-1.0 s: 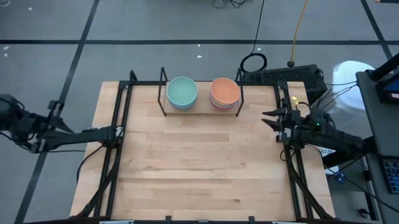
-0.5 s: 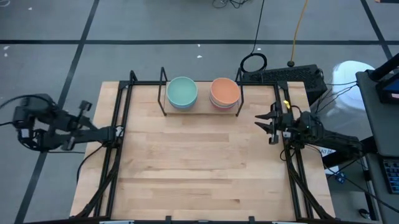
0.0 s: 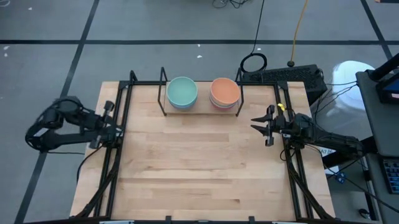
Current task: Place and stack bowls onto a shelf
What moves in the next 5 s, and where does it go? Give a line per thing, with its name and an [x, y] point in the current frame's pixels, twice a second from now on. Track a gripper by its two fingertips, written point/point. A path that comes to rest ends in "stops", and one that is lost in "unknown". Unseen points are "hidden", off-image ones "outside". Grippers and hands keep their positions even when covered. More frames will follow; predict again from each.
robot's left gripper: [126, 131]/[126, 133] [143, 128]/[142, 130] [152, 131]/[152, 133] [159, 134]/[159, 136] stops

